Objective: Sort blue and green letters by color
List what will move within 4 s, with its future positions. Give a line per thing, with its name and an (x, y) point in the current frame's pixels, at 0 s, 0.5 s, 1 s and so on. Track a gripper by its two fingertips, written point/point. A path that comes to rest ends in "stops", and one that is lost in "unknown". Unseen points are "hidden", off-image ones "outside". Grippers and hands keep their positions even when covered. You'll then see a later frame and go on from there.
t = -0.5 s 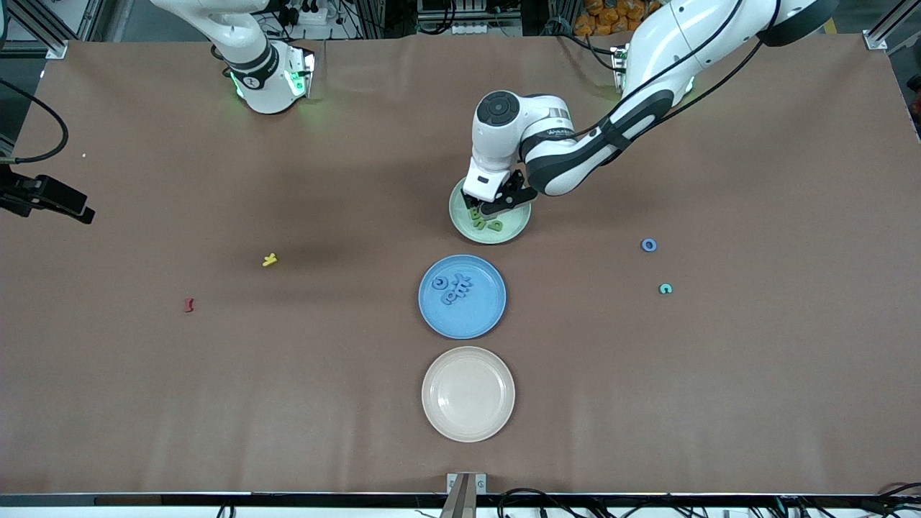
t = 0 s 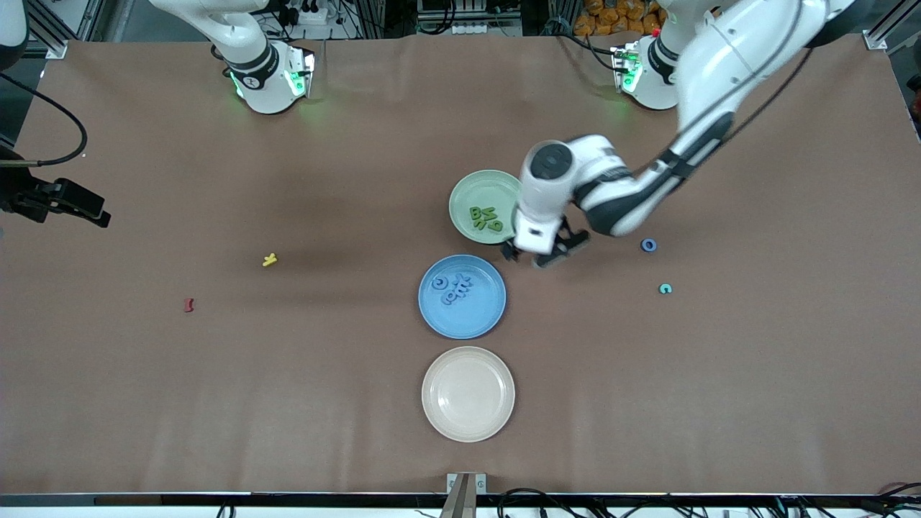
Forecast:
robot's left gripper: (514, 257)/(545, 238) (571, 295)/(602, 276) (608, 306)/(642, 291) (611, 296)/(646, 286) (628, 288)/(668, 281) (706, 259)/(749, 251) (763, 231)/(815, 224) (780, 212)/(841, 215) (786, 202)/(848, 205)
robot's right gripper: (49, 217)/(106, 222) (48, 217)/(106, 221) (33, 212)/(93, 216) (29, 211)/(89, 216) (23, 211)/(84, 216) (25, 211)/(85, 216) (30, 211)/(89, 217) stops

